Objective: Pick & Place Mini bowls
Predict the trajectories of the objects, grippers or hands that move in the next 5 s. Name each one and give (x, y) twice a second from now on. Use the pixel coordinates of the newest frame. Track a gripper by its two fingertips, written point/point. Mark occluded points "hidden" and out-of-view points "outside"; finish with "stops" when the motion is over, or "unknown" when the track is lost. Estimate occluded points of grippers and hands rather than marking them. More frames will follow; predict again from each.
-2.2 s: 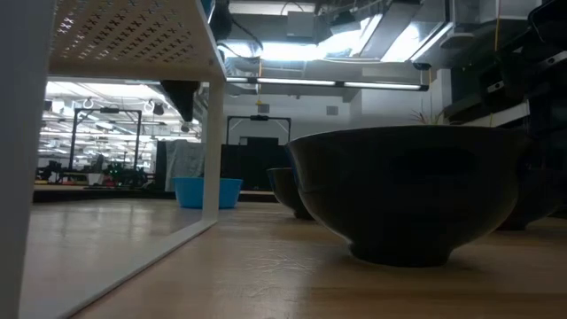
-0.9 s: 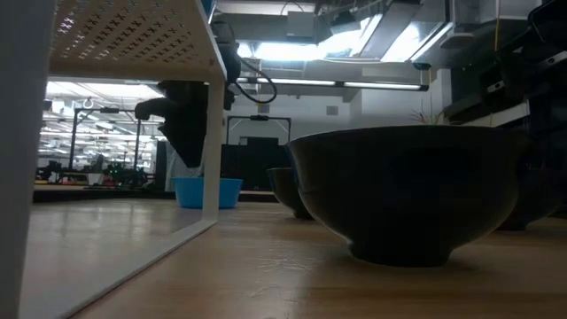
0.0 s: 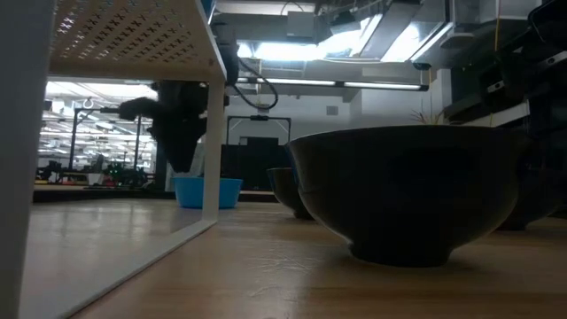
blue plastic bowl: (207, 192) (210, 192) (210, 192) (218, 143) (226, 91) (230, 45) (232, 4) (202, 2) hidden hidden hidden
left gripper: (177, 172)/(187, 172) (178, 179)/(187, 180) (178, 192)/(184, 191) (189, 145)/(194, 143) (200, 93)/(205, 91) outside outside outside outside outside outside

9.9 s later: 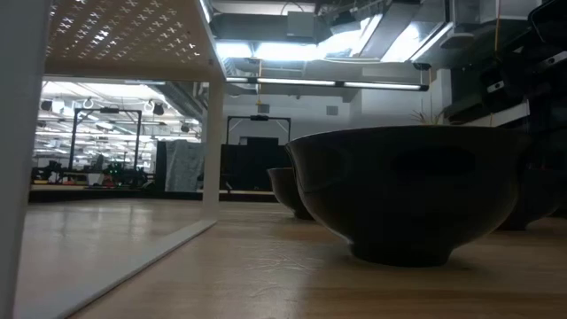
left gripper: outside outside outside outside (258, 30)/(295, 33) (258, 34)/(298, 36) (283, 47)/(297, 46) (290, 53)/(297, 50) (291, 66)/(298, 61) (293, 118)/(302, 115) (298, 161)/(308, 159)

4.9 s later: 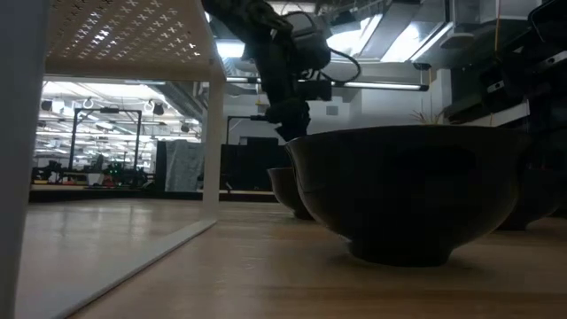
small black bowl: hidden hidden hidden hidden hidden hidden (331, 86) (306, 48) (283, 15) (267, 0) hidden
left gripper: (295, 159)/(306, 158) (308, 167)/(318, 165) (311, 181)/(321, 179) (317, 185)/(324, 183) (322, 180)/(327, 178) (327, 142)/(331, 140) (329, 73)/(333, 71) (302, 31)/(307, 29) (289, 5)/(294, 4) outside outside

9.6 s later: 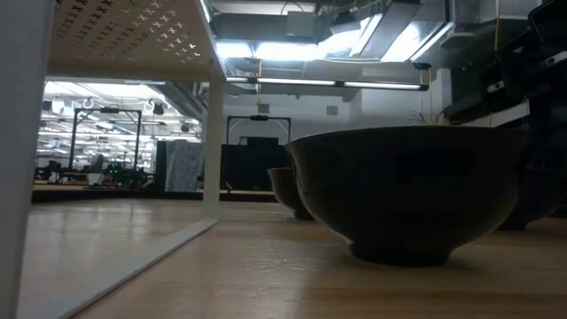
right gripper: outside outside (488, 10)/(493, 7) outside outside outside outside (319, 103)/(325, 106) (326, 134)/(334, 137) (333, 166)/(343, 168) (338, 177)/(344, 179)

